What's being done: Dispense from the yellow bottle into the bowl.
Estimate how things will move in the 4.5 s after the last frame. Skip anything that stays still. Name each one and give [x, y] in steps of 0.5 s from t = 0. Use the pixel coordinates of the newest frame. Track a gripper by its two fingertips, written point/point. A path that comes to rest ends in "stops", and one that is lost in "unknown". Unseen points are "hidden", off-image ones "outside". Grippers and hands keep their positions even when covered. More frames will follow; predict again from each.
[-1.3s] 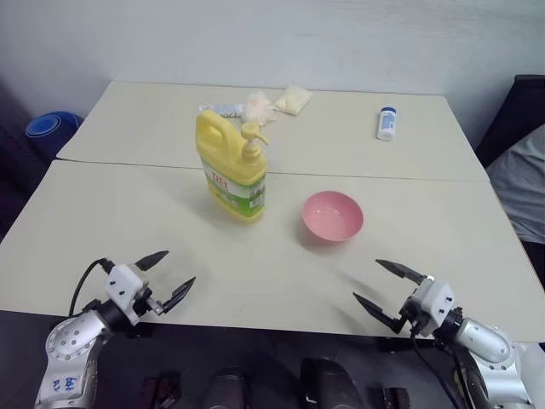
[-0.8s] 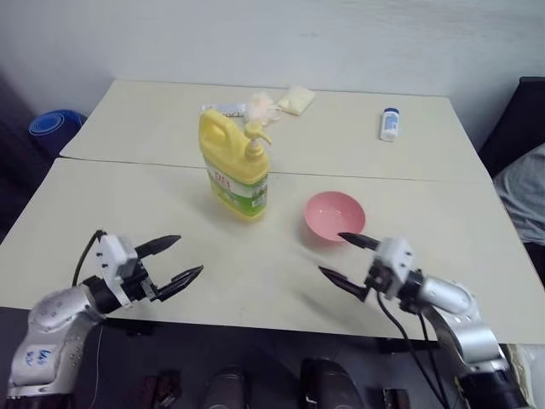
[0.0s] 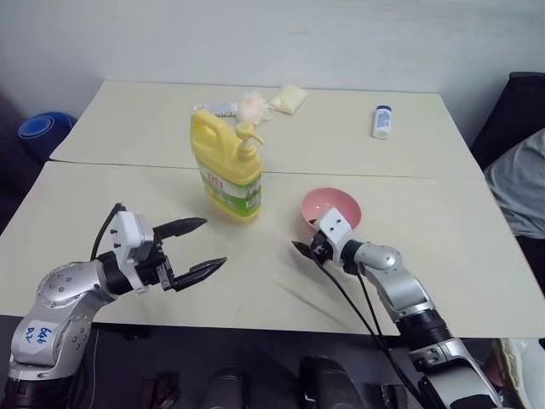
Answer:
pink bowl: [332, 216] [335, 214] [335, 211] [316, 180] [300, 167] [285, 160] [282, 160] [284, 167] [315, 182] [364, 212]
left gripper: [207, 221]/[227, 258] [208, 211]/[228, 249] [208, 210]/[229, 248] [207, 157]/[228, 198] [227, 129]/[241, 155] [254, 111]/[257, 118] [260, 113]/[262, 116] [261, 114]/[263, 117] [235, 78]/[237, 83] [176, 214]/[180, 222]
right gripper: [309, 221]/[291, 241] [313, 217]/[294, 241] [312, 222]/[301, 234] [303, 197]/[295, 205] [292, 185]/[284, 195] [281, 178]/[273, 191] [278, 178]/[270, 191] [281, 183]/[272, 196] [309, 196]/[301, 207] [349, 228]/[342, 234]

